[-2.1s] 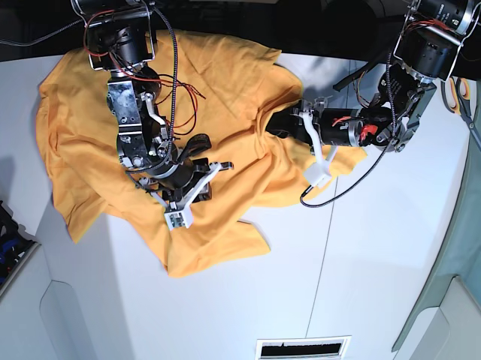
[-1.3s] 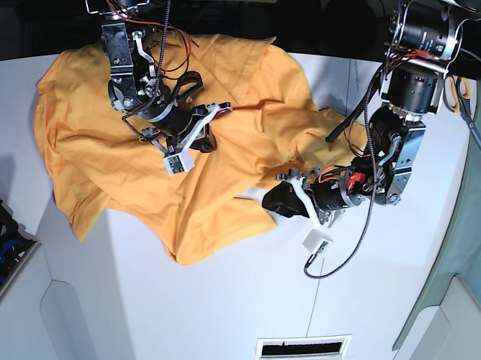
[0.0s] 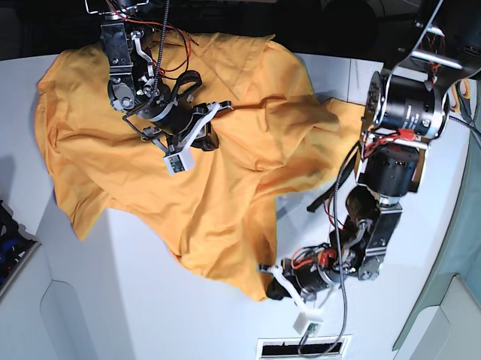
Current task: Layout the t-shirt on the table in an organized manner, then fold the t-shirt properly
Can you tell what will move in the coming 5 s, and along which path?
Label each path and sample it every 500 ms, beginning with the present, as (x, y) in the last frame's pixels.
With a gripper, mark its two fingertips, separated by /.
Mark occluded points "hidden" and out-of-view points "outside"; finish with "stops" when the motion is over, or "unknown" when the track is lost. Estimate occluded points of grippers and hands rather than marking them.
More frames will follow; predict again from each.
yellow t-shirt: (192, 150) (201, 154) (201, 154) (201, 154) (202, 154) (203, 154) (200, 156) (198, 158) (197, 159) (197, 161) (213, 169)
robot's left gripper: (268, 293)/(267, 293) (272, 315)/(253, 307) (288, 226)/(273, 217) (291, 178)/(277, 167) (292, 168)/(278, 158) (295, 155)/(294, 154) (312, 162)/(311, 161) (315, 167)/(309, 162) (318, 182)/(309, 175) (329, 183)/(319, 177) (348, 181)/(338, 175)
robot's right gripper: (222, 140)/(222, 140) (222, 140)/(222, 140) (212, 180)/(212, 180) (115, 228)/(101, 226) (119, 206)/(99, 203) (106, 210)/(104, 210) (71, 256)/(69, 256) (84, 233)/(64, 228) (88, 160)/(88, 160) (101, 128)/(101, 128) (118, 191)/(118, 191)

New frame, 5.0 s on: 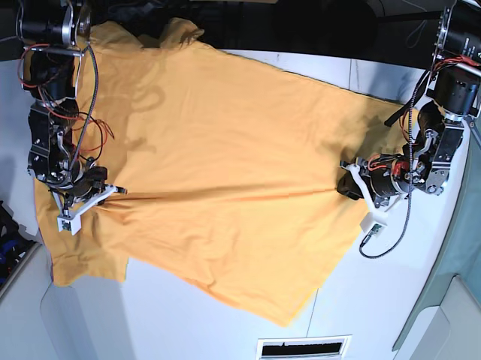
yellow t-shirt: (213, 169) (221, 173) (221, 171) (219, 173) (214, 177) (211, 179) stops
robot's left gripper: (348, 181)/(338, 175) (340, 157)/(331, 152) (344, 155)/(335, 148) (344, 147)/(335, 140) (327, 139)/(318, 133) (337, 162)/(324, 154) (383, 158)/(370, 153) (394, 117)/(379, 111) (392, 86)/(378, 79) (377, 87)/(362, 80) (370, 86)/(365, 84)
robot's right gripper: (118, 191)/(118, 191) (141, 223)/(141, 223) (130, 159)/(130, 159) (104, 116)/(104, 116) (92, 163)/(92, 163) (94, 188)/(80, 185) (45, 139)/(29, 135) (42, 71)/(27, 68) (47, 73)/(32, 70) (72, 76)/(57, 75) (88, 75)/(85, 74)

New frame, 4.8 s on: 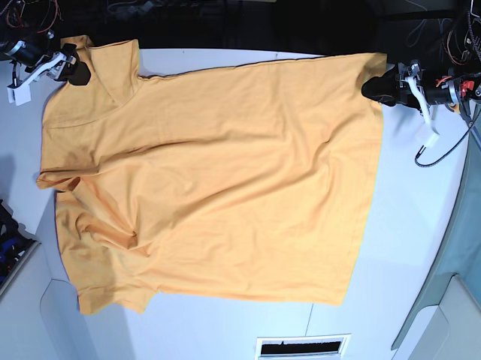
yellow t-shirt: (210, 178) (210, 177) (208, 174) (208, 195) (208, 211) (203, 202) (200, 190) (200, 194) stops
robot's left gripper: (377, 88)/(362, 81) (369, 90)/(368, 90) (381, 106)/(380, 105) (411, 158)/(410, 157) (414, 185)/(413, 185) (422, 187)/(421, 186) (440, 184)/(439, 183) (412, 181)/(411, 180) (391, 188)/(390, 187) (383, 193)/(382, 192) (397, 193)/(382, 187)
robot's right gripper: (91, 78)/(76, 75) (84, 73)/(83, 73) (68, 71)/(67, 71) (59, 111)/(58, 111) (51, 152)/(50, 152) (13, 116)/(12, 117) outside (13, 130)/(12, 130) (41, 143)/(40, 143) (50, 157)/(50, 157) (48, 153)/(35, 146)

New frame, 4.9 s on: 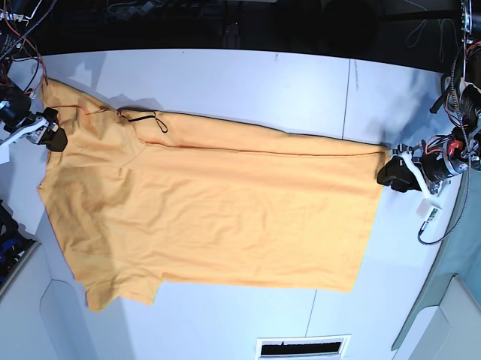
yellow t-shirt: (198, 196) (198, 196) (198, 196) (199, 183) (200, 170) (198, 157) (194, 149) stops
robot's left gripper: (391, 190)/(376, 183) (400, 191)/(380, 185) (396, 182)/(374, 177) (369, 164)/(367, 163) (375, 125)/(374, 124) (367, 96)/(366, 95) (372, 102)/(359, 91) (383, 130)/(369, 119) (391, 154)/(373, 141) (400, 204)/(382, 203) (388, 216)/(370, 216)
robot's right gripper: (63, 151)/(48, 146) (36, 139)/(19, 127) (78, 136)/(60, 126) (82, 126)/(81, 125) (65, 116)/(64, 116) (57, 83)/(56, 83) (45, 88)/(34, 81) outside (28, 194)/(14, 185) (43, 185)/(30, 176) (61, 195)/(49, 185)

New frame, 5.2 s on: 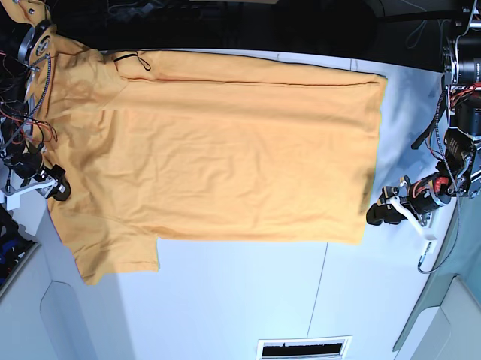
yellow t-shirt: (194, 149) (195, 149) (195, 149) (192, 143) (186, 133) (183, 123) (183, 119) (185, 120) (189, 120) (200, 115) (205, 106)
robot's left gripper: (384, 222)/(366, 221) (370, 212)/(351, 212) (355, 206)/(348, 205) (356, 211)/(355, 211) (366, 199)/(365, 199) (366, 160)/(365, 159) (365, 153)/(364, 152) (366, 152)/(365, 151) (366, 153)/(365, 152) (372, 163)/(371, 162) (373, 144)/(372, 143)
robot's right gripper: (68, 200)/(56, 191) (76, 200)/(64, 191) (75, 200)/(66, 192) (47, 200)/(46, 199) (39, 187)/(38, 186) (35, 140)/(34, 140) (21, 173)/(7, 165) (56, 194)/(40, 187) (85, 194)/(84, 194) (53, 184)/(53, 184) (48, 116)/(47, 117)

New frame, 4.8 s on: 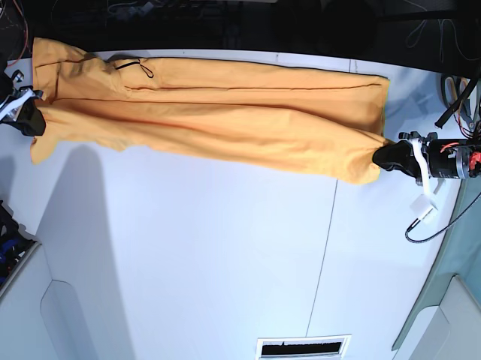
yellow t-shirt: (207, 108) (204, 103) (204, 97) (204, 97) (210, 97) (217, 97) stops
robot's left gripper: (374, 160)/(373, 160) (373, 139)/(373, 138) (388, 120)/(376, 110) (396, 118)/(380, 109) (396, 123)/(377, 115) (414, 126)/(395, 121) (414, 128)/(395, 123) (430, 146)/(411, 141) (413, 123)/(393, 120) (409, 113)/(389, 110) (383, 108)/(369, 107)
robot's right gripper: (43, 140)/(43, 140) (61, 101)/(46, 100) (60, 114)/(43, 113) (52, 132)/(52, 132) (95, 98)/(95, 98) stops

